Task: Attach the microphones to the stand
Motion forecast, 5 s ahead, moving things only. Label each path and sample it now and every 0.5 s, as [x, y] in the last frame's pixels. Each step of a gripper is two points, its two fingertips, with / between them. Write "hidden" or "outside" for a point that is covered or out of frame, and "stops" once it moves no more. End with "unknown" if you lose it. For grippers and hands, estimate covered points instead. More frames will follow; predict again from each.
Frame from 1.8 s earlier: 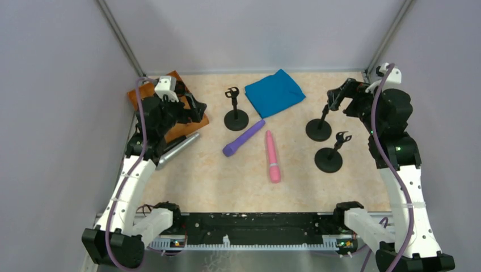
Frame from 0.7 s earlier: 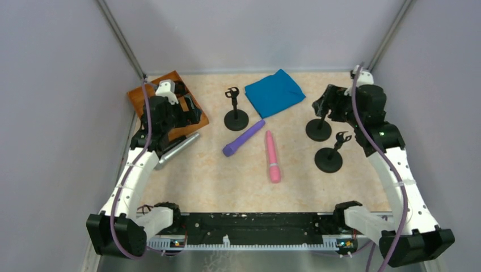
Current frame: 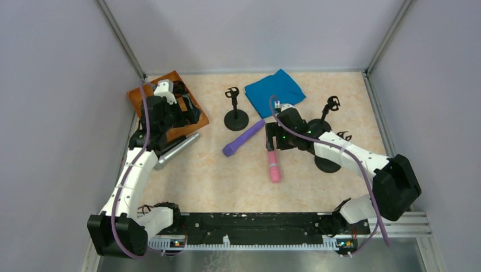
pink microphone: [273, 157] [273, 152] [274, 147] [272, 139] [263, 123] [257, 119] [254, 121] [249, 117] [246, 110] [245, 103] [242, 101]
robot's left gripper: [179, 113]/[199, 110] [180, 113]/[199, 110] [179, 113]/[199, 110] [195, 100]/[211, 101] [238, 98]/[249, 107] [246, 101]/[257, 107] [254, 101]/[257, 104] [248, 98]/[252, 100] [232, 85]/[238, 94] [247, 98]/[252, 109] [242, 109]/[248, 118]
robot's right gripper: [267, 146]/[284, 143] [264, 158]/[278, 156] [268, 157]/[274, 156] [268, 136]/[274, 134] [256, 124]/[261, 121] [250, 122]/[254, 118] [247, 125]/[251, 120] [251, 119]/[261, 110] [266, 97]/[272, 97] [253, 87]/[247, 94] [260, 90]/[256, 97]

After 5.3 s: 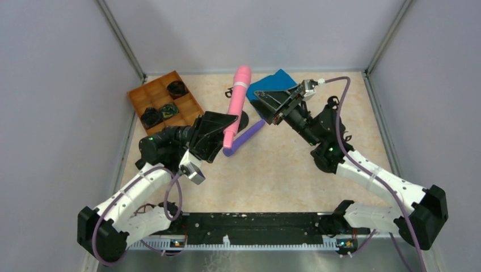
pink microphone: [238, 104] [241, 106] [246, 109] [269, 96] [295, 88] [279, 90] [264, 89] [264, 89] [264, 89] [265, 90] [271, 96]
robot's left gripper: [238, 119]/[244, 127] [244, 121]/[248, 129] [247, 125]/[250, 132] [240, 109]/[248, 138] [242, 94]/[253, 119] [240, 94]/[254, 112] [254, 109]/[260, 119] [256, 112]/[261, 119] [256, 112]/[261, 119] [256, 113]/[261, 120] [246, 108]/[260, 122]
robot's right gripper: [255, 92]/[252, 100] [250, 92]/[245, 100] [243, 95]/[242, 98] [267, 84]/[266, 87] [291, 80]/[296, 79] [261, 92]/[266, 89] [254, 91]/[259, 87] [251, 96]/[260, 90] [255, 91]/[265, 86] [252, 92]/[257, 90] [260, 95]/[265, 92]

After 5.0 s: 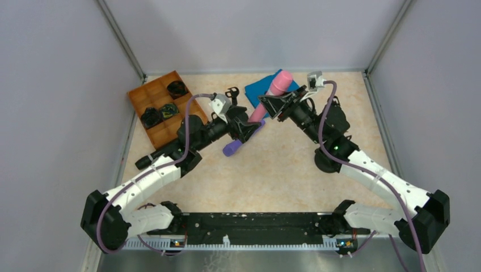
pink microphone: [271, 96] [289, 99] [289, 108] [288, 112] [292, 115] [293, 117] [294, 117] [296, 117] [304, 113] [311, 108] [309, 106]
black microphone stand: [235, 112] [235, 112] [235, 112] [235, 112] [235, 112] [235, 112] [236, 112] [234, 111] [232, 107] [244, 120] [255, 142]
robot's left gripper: [246, 108]/[260, 122] [232, 117]/[250, 124] [234, 115]/[250, 120] [222, 108]/[237, 110] [232, 99]/[243, 102] [237, 97]/[244, 99] [238, 95]/[243, 97] [235, 95]/[239, 97] [233, 86]/[236, 89] [253, 100]/[256, 103] [263, 125]/[266, 129]
robot's right gripper: [260, 95]/[265, 92] [282, 96]/[288, 93] [279, 106]/[286, 104] [279, 108]/[286, 106] [284, 111]/[290, 109] [284, 113]/[290, 111] [286, 113]/[292, 111] [286, 112]/[293, 111] [295, 109]/[301, 107] [305, 102]/[312, 100] [298, 102]/[306, 98]

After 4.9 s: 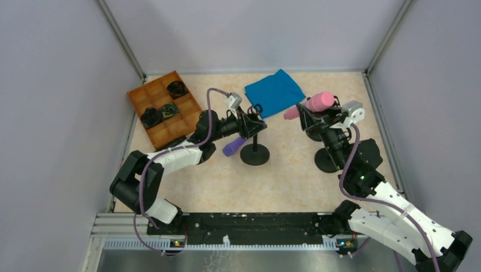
pink microphone: [310, 105] [300, 108] [288, 109] [281, 110] [278, 113] [275, 115] [272, 115] [272, 116] [272, 115] [269, 114] [267, 111]
black microphone stand: [255, 141] [255, 151] stops
robot's left gripper: [263, 121]/[266, 125] [266, 134]/[268, 137] [266, 135]/[269, 138] stops
robot's right gripper: [300, 101]/[307, 98] [285, 107]/[292, 102] [273, 108]/[279, 103] [270, 108]/[276, 103] [268, 112]/[273, 107] [266, 114]/[271, 109] [262, 115]/[268, 110] [263, 115]/[268, 110] [262, 115]/[268, 110] [260, 114]/[266, 110] [257, 112]/[263, 108]

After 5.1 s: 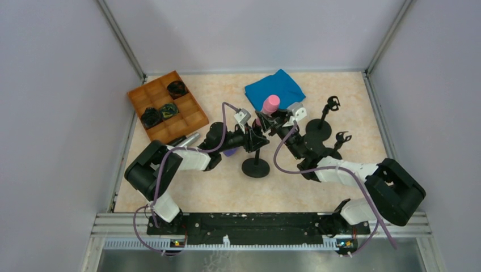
pink microphone: [266, 110] [265, 111] [264, 112] [264, 113] [265, 116] [266, 120] [269, 126] [269, 130] [266, 124] [258, 113] [247, 97]
black microphone stand: [256, 154] [256, 154] [256, 154] [256, 154] [257, 156] [258, 158] [261, 161] [262, 161] [259, 153] [253, 138] [242, 120]
robot's left gripper: [267, 138]/[270, 141] [267, 138]/[270, 142] [267, 138]/[270, 142] [267, 139]/[270, 142] [267, 139]/[270, 143] [270, 143]/[273, 147] [273, 148]/[276, 152] [272, 145]/[275, 148] [269, 138]/[272, 142] [263, 121]/[267, 126] [256, 104]/[260, 110]
robot's right gripper: [256, 112]/[262, 108] [256, 113]/[262, 109] [255, 115]/[261, 112] [254, 117]/[260, 113] [254, 118]/[259, 115] [257, 122]/[263, 119] [261, 132]/[268, 126] [268, 137]/[279, 127] [278, 142]/[289, 133] stops

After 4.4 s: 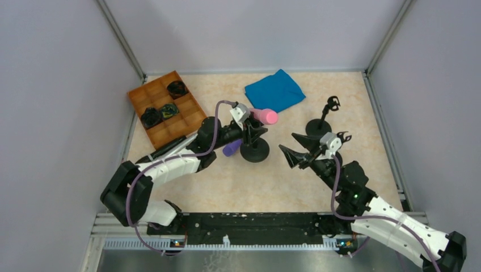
pink microphone: [260, 116] [249, 99] [238, 82] [230, 70] [226, 68] [223, 67] stops
black microphone stand: [254, 141] [244, 123] [234, 105] [228, 94] [225, 93] stops
robot's left gripper: [264, 124]/[268, 129] [257, 107]/[262, 113] [234, 86]/[240, 90] [227, 73]/[232, 75] [224, 70]/[229, 72] [220, 75]/[227, 77] [211, 82]/[226, 86] [214, 106]/[228, 109] [227, 134]/[242, 140] [231, 143]/[244, 150] [230, 149]/[239, 154]
robot's right gripper: [280, 144]/[291, 134] [281, 145]/[291, 136] [282, 145]/[291, 136] [281, 145]/[291, 137] [281, 147]/[290, 139] [281, 148]/[291, 140] [281, 148]/[291, 139] [284, 145]/[294, 140] [280, 145]/[291, 140] [277, 149]/[288, 143] [276, 150]/[286, 144]

